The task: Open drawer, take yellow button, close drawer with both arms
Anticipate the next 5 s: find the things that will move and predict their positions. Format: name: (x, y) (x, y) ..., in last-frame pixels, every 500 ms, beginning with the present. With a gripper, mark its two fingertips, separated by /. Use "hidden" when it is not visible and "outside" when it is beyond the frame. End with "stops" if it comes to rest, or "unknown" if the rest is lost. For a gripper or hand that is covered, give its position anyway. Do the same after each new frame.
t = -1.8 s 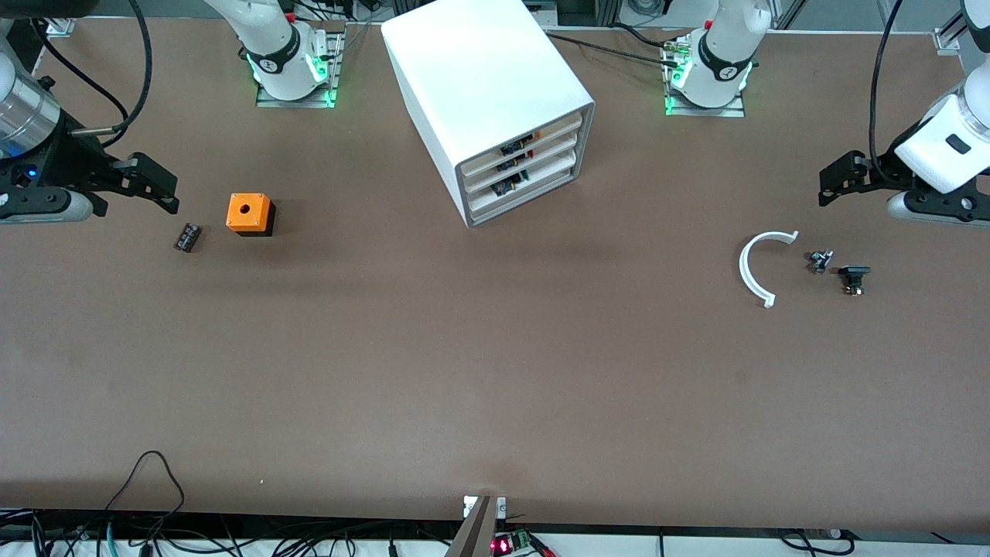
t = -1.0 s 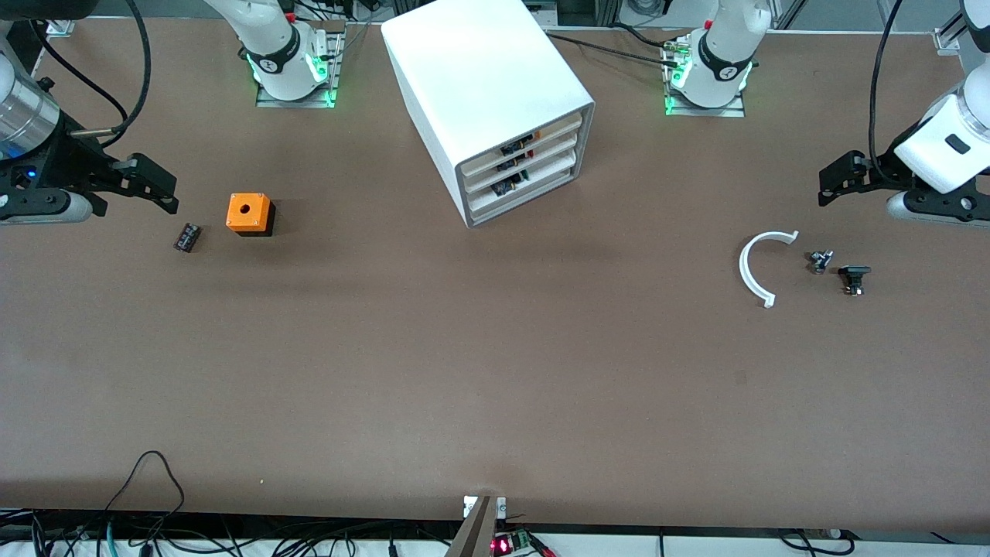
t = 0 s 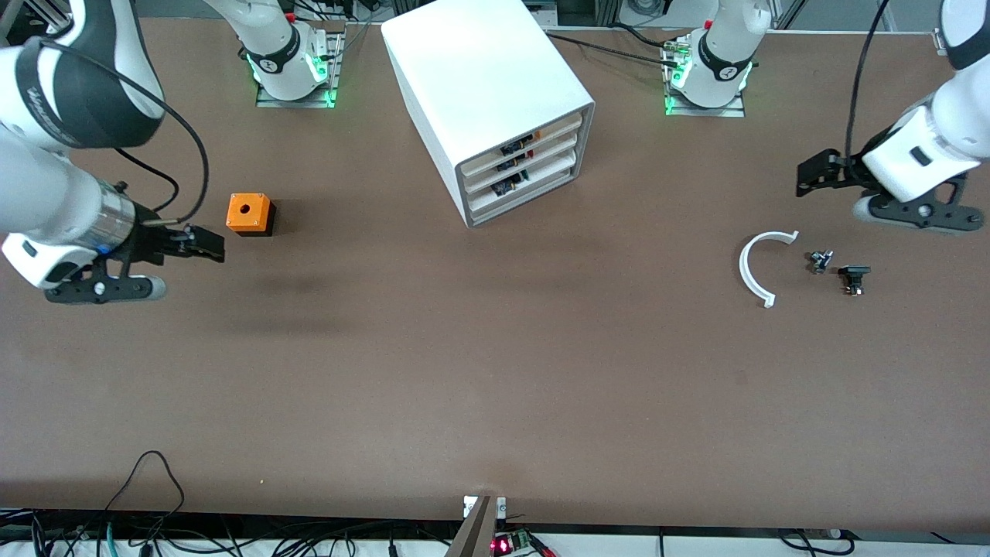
white top drawer: (495, 90) (495, 90) (495, 90) (495, 90) (495, 90) (495, 90) (495, 90) (504, 105) (527, 144) (541, 169) (541, 169)
yellow button with black body: hidden hidden hidden hidden hidden hidden hidden hidden (553, 186) (568, 212) (568, 212)
robot's left gripper: (796, 191)/(854, 200) (717, 176)/(760, 191) (667, 156)/(694, 180) (619, 168)/(632, 195) (583, 150)/(586, 178) (553, 130)/(556, 152) (544, 127)/(546, 139) (548, 137)/(549, 140) (587, 192)/(588, 195) (592, 205)/(593, 210) (614, 202)/(624, 225)
robot's right gripper: (164, 260)/(220, 257) (204, 272)/(257, 270) (259, 264)/(312, 270) (291, 274)/(342, 285) (312, 291)/(359, 304) (332, 308)/(376, 324) (370, 299)/(411, 319) (403, 283)/(440, 311) (462, 252)/(496, 285) (505, 200)/(537, 235) (527, 188)/(555, 224)

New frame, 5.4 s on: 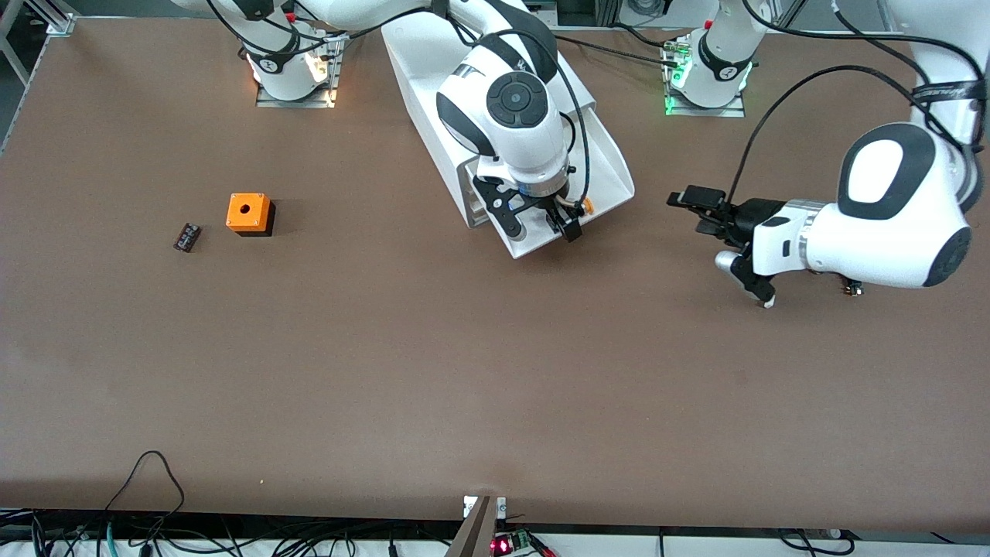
white top drawer: (541, 169) (541, 169) (541, 169) (541, 169) (541, 169) (541, 169) (541, 168) (537, 162) (517, 132) (506, 111) (501, 100)
yellow button with black body: (568, 212) (568, 212) (569, 209) (545, 189) (436, 245) (329, 288) (269, 322) (253, 331) (259, 335) stops
robot's left gripper: (669, 199)/(695, 224) (719, 210)/(760, 231) (766, 215)/(825, 230) (777, 225)/(840, 232) (678, 275)/(731, 261) (611, 273)/(652, 250) (579, 248)/(620, 227) (562, 234)/(603, 213) (534, 205)/(575, 187) (522, 187)/(563, 170) (516, 171)/(556, 154)
robot's right gripper: (542, 197)/(567, 234) (551, 208)/(567, 231) (552, 209)/(563, 224) (521, 197)/(538, 212) (414, 258)/(435, 268) (311, 303)/(332, 309) (252, 340)/(272, 342) (239, 344)/(257, 345) (247, 349)/(264, 350) (239, 350)/(271, 352) (207, 347)/(252, 348)

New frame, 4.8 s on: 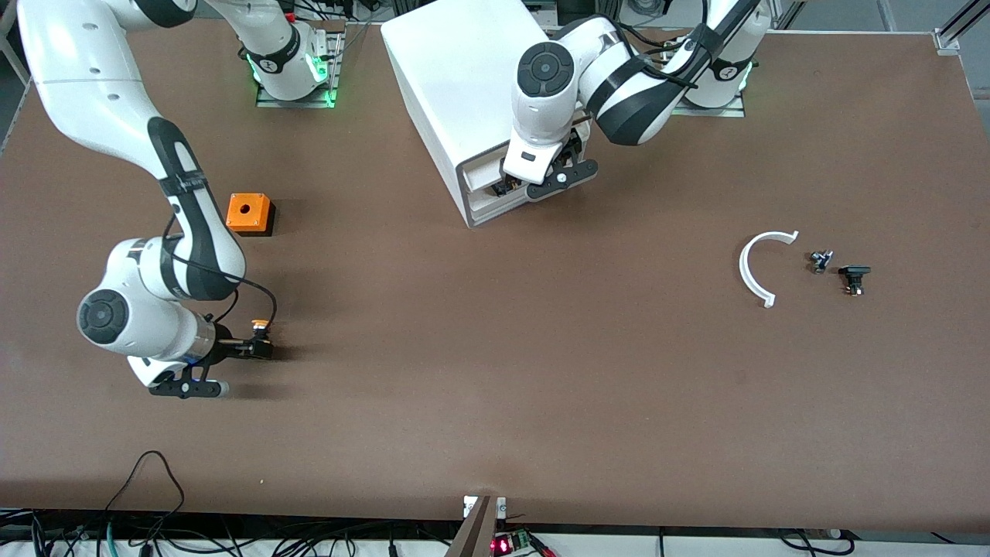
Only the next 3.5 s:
robot's left gripper: (518, 179)/(559, 162) (513, 166)/(554, 149) (515, 163)/(556, 146) (554, 181)/(603, 171) (670, 227)/(728, 229) (802, 231)/(867, 236) (827, 207)/(892, 210) unknown
robot's right gripper: (225, 353)/(266, 355) (180, 333)/(229, 334) (141, 296)/(195, 297) (110, 257)/(168, 259) (88, 221)/(151, 223) (77, 194)/(142, 197) (90, 191)/(154, 194) unknown

